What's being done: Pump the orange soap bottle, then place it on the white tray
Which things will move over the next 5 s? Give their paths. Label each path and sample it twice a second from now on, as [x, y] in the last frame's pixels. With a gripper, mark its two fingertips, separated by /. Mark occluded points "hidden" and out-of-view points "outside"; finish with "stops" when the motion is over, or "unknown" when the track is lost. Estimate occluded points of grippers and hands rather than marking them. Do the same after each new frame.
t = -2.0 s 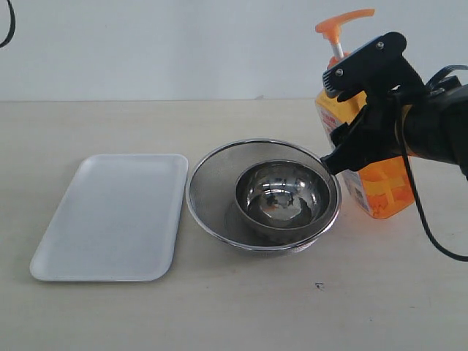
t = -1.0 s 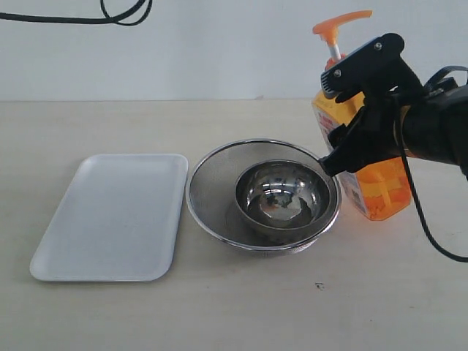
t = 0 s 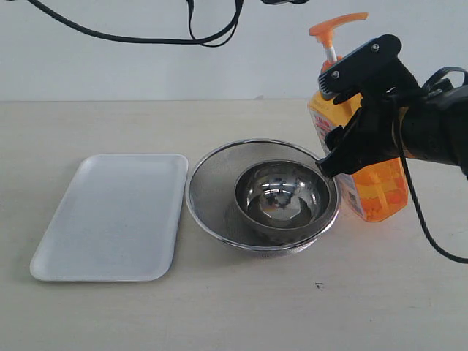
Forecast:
robot's left gripper: outside outside outside outside outside [362, 9]/[364, 10] outside outside [359, 4]/[362, 5] outside outside

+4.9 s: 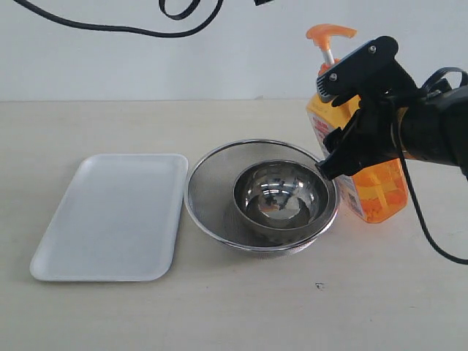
orange soap pump bottle: [355, 147] [355, 147] [352, 148] [351, 149] [351, 149] [349, 150] stops
large steel mesh strainer: [261, 197] [261, 197] [258, 199] [255, 199] [255, 200] [254, 200] stops
small steel bowl: [281, 201] [281, 201] [277, 202] [275, 203] [275, 203] [274, 204] [272, 204] stops
robot's left gripper: outside outside outside [329, 6]/[331, 10] outside/[337, 3] outside [345, 15]/[345, 20] [349, 16]/[349, 21] [338, 40]/[338, 44] [319, 50]/[319, 54] [307, 54]/[306, 58]
robot's right gripper: [326, 139]/[366, 110] [327, 139]/[367, 110] [324, 141]/[363, 111] [322, 142]/[361, 112] [322, 142]/[361, 112] [319, 143]/[358, 114] stops

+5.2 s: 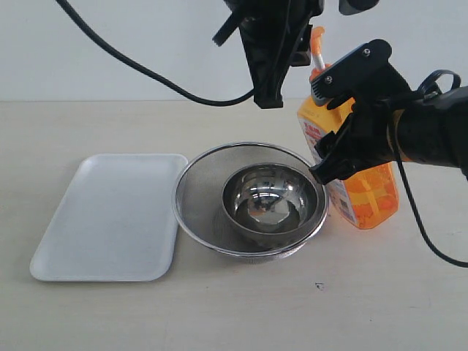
robot's left gripper: [305, 55]/[305, 59] [300, 53]/[300, 57] [306, 32]/[306, 37] outside [310, 5]/[311, 9] [305, 1]/[306, 5] [294, 10]/[294, 14] [291, 12]/[291, 16] [294, 22]/[295, 26] [303, 16]/[303, 20] [303, 31]/[304, 36]

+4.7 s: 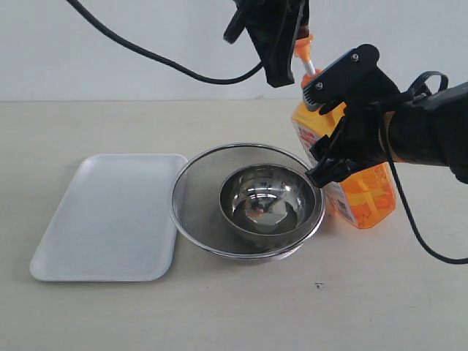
orange soap pump bottle: [342, 152] [343, 152] [343, 152] [345, 152] [346, 153] [348, 153] [350, 153] [354, 154] stops
robot's left gripper: [303, 27]/[304, 31] [304, 32]/[304, 36] [305, 35]/[305, 39] [304, 37]/[305, 41] [308, 42]/[309, 46] [313, 43]/[314, 47] [317, 47]/[317, 50] [318, 49]/[318, 52] stops

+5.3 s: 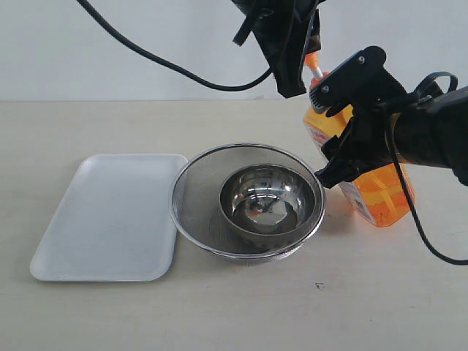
orange soap pump bottle: [357, 154] [357, 154] [357, 154] [355, 154] [346, 154] [344, 154] [343, 154] [342, 154] [343, 154] stops
robot's left gripper: [319, 51]/[320, 55] [319, 51]/[320, 55] [319, 52]/[320, 55] [316, 53]/[316, 57] [299, 39]/[299, 43] outside [299, 20]/[300, 24] [302, 36]/[303, 39] [303, 40]/[304, 43] [305, 43]/[306, 47] [307, 45]/[307, 49]
robot's right gripper: [322, 147]/[358, 117] [322, 147]/[358, 116] [322, 147]/[358, 116] [321, 147]/[358, 117] [314, 149]/[349, 118] stops

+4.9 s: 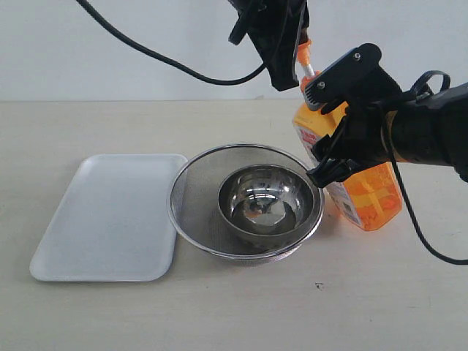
orange soap pump bottle: [346, 154] [347, 154] [353, 155] [357, 156] [354, 156] [350, 155] [346, 154] [346, 154] [348, 154] [351, 153] [351, 152]
robot's left gripper: [307, 45]/[307, 49] [308, 48]/[308, 51] [309, 55]/[310, 58] [308, 55]/[308, 58] [303, 45]/[304, 48] outside outside outside stops
robot's right gripper: [311, 148]/[347, 118] [312, 148]/[348, 118] [317, 147]/[353, 117] [318, 147]/[354, 116] [312, 149]/[347, 118] [309, 149]/[344, 119] [310, 148]/[346, 118] [313, 146]/[349, 117] [313, 146]/[350, 117] [317, 143]/[355, 115] [318, 141]/[357, 115]

